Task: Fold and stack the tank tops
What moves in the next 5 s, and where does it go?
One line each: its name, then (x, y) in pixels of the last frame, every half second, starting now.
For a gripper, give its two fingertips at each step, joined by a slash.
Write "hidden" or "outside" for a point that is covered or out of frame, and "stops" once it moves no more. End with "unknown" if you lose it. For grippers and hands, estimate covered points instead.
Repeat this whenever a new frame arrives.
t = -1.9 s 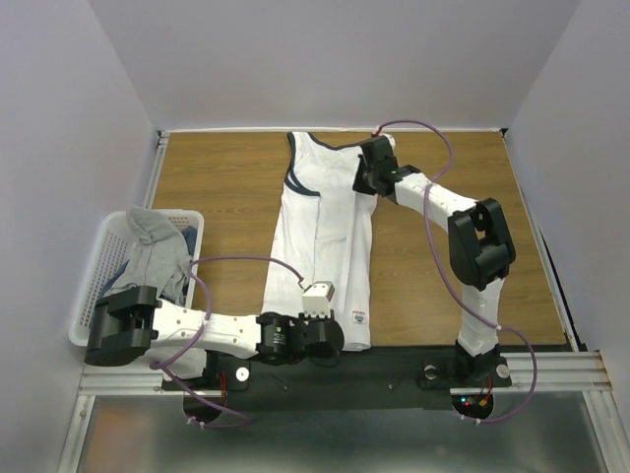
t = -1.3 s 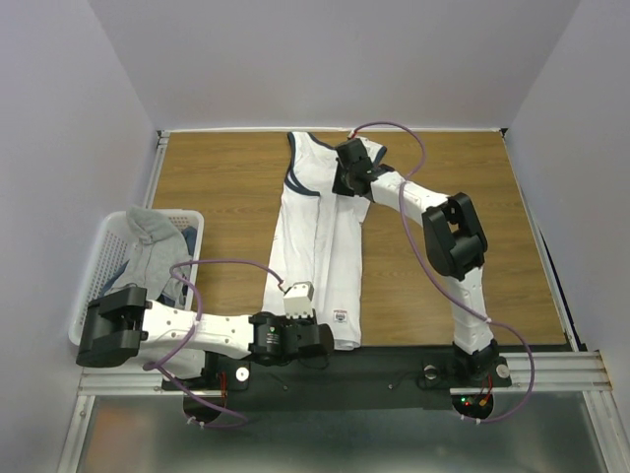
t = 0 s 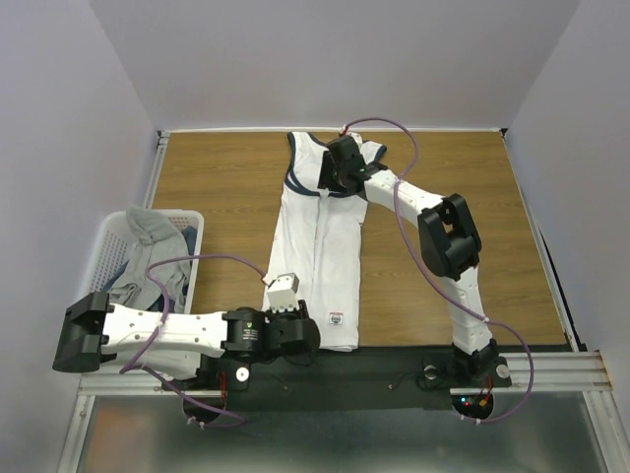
white tank top with navy trim: (319, 240) (319, 240) (319, 240) (320, 238) (325, 231) stops
robot's left gripper: (303, 333)/(315, 332) (342, 304)/(350, 305) (359, 314)/(364, 316) (369, 323)/(372, 324) (374, 293)/(380, 295) (291, 256)/(307, 252) (265, 295)/(280, 286) (260, 306)/(274, 297) (258, 311)/(273, 301) (260, 309)/(275, 301) (268, 307)/(283, 301)
robot's right gripper: (321, 182)/(337, 185) (351, 171)/(367, 175) (356, 171)/(370, 174) (362, 163)/(369, 164) (367, 153)/(375, 153) (369, 146)/(395, 148) (357, 233)/(383, 234) (369, 293)/(389, 298) (364, 322)/(384, 327) (356, 325)/(372, 331) (361, 327)/(364, 329)

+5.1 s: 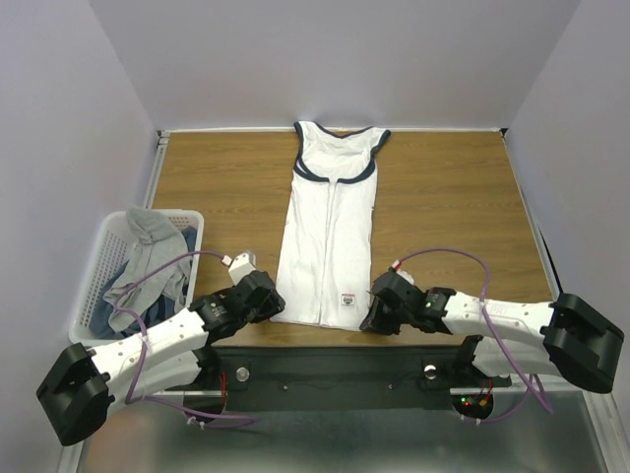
white tank top with navy trim: (329, 228) (337, 228) (338, 228) (337, 228) (336, 240) (334, 251) (332, 237) (331, 226) (332, 220) (331, 216) (331, 215)
robot's left gripper: (269, 307)/(284, 301) (278, 310)/(293, 304) (287, 322)/(302, 315) (300, 323)/(303, 322) (311, 336)/(311, 336) (322, 364)/(322, 364) (310, 311)/(310, 311) (300, 266)/(300, 266) (297, 240)/(297, 240) (294, 227)/(294, 227) (292, 213)/(303, 208)
robot's right gripper: (363, 327)/(365, 328) (391, 321)/(393, 322) (392, 321)/(394, 322) (389, 317)/(392, 317) (380, 326)/(380, 326) (370, 342)/(370, 342) (365, 300)/(365, 300) (360, 252)/(360, 252) (360, 220)/(360, 220) (357, 211)/(357, 211) (358, 199)/(362, 200)

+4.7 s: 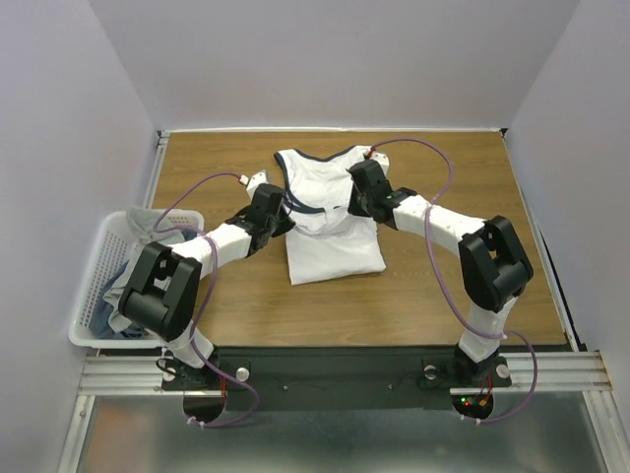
robot's left gripper: (288, 222)/(292, 220) (293, 210)/(304, 206) (286, 205)/(297, 200) (285, 208)/(296, 203) (282, 208)/(293, 203) (280, 211)/(292, 206) (285, 205)/(298, 200) (285, 208)/(299, 202) (289, 233)/(300, 227) (285, 277)/(300, 268) (287, 285)/(301, 275)
robot's right gripper: (354, 205)/(355, 205) (357, 198)/(366, 200) (350, 203)/(361, 202) (352, 204)/(365, 203) (352, 207)/(360, 206) (357, 204)/(357, 204) (369, 196)/(369, 196) (368, 199)/(385, 202) (363, 221)/(373, 223) (383, 252)/(399, 255) (380, 271)/(396, 275)

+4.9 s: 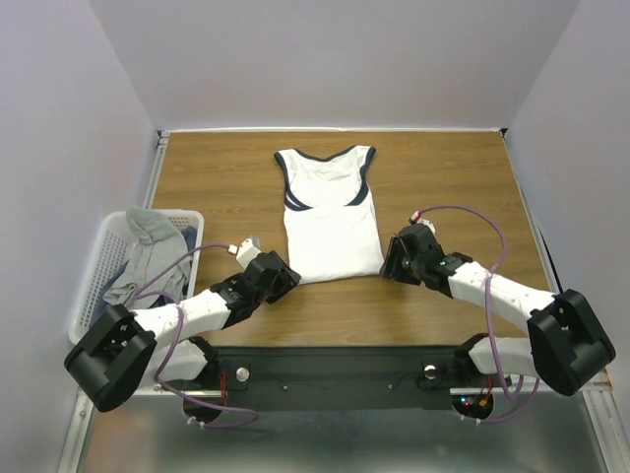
white tank top with navy trim: (331, 215) (331, 215) (331, 215) (339, 239) (345, 261) (345, 265) stops
robot's left gripper: (285, 286)/(300, 275) (290, 283)/(301, 274) (298, 278)/(299, 277) (306, 293)/(308, 293) (305, 334)/(307, 333) (305, 311)/(317, 308) (345, 208)/(353, 206) (367, 197)/(372, 196) stops
robot's right gripper: (381, 271)/(397, 275) (376, 271)/(391, 275) (379, 270)/(382, 271) (385, 291)/(386, 291) (393, 331)/(393, 331) (379, 277)/(398, 282) (398, 198)/(410, 205) (398, 186)/(409, 193) (395, 189)/(405, 195) (394, 184)/(394, 184) (383, 180)/(383, 180)

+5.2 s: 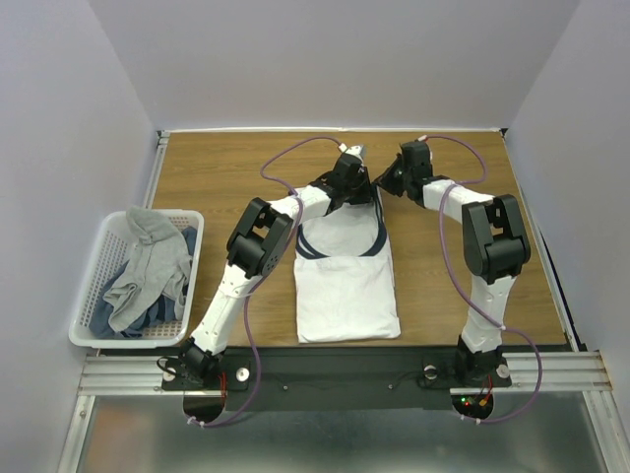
robot's left gripper: (372, 197)/(376, 197) (371, 195)/(379, 194) (363, 186)/(371, 185) (338, 178)/(345, 176) (329, 183)/(336, 181) (318, 184)/(325, 182) (283, 178)/(290, 174) (276, 192)/(279, 190) (260, 194)/(262, 193) (252, 180)/(254, 180) (253, 180)/(254, 179)
robot's right gripper: (378, 180)/(378, 180) (380, 178)/(380, 178) (380, 178)/(380, 178) (379, 177)/(379, 177) (372, 183)/(372, 183) (364, 180)/(374, 188) (359, 175)/(371, 183) (306, 174)/(315, 175) (288, 197)/(298, 195) (279, 191)/(287, 188) (284, 194)/(292, 191)

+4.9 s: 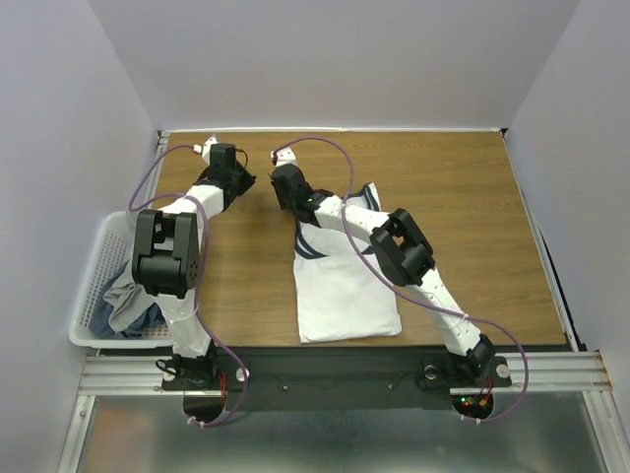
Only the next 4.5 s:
robot's left gripper: (252, 180)/(253, 179) (255, 185)/(256, 184) (265, 190)/(266, 189) (286, 195)/(287, 195) (284, 213)/(292, 209) (287, 274)/(301, 268) (290, 314)/(307, 307) (284, 336)/(302, 327) (293, 335)/(306, 328) (301, 330)/(301, 330)
robot's right gripper: (283, 194)/(292, 191) (287, 194)/(289, 193) (293, 184)/(294, 184) (304, 186)/(307, 186) (301, 173)/(321, 177) (360, 247)/(380, 251) (387, 305)/(407, 313) (392, 328)/(408, 336) (387, 330)/(400, 338) (390, 329)/(391, 330)

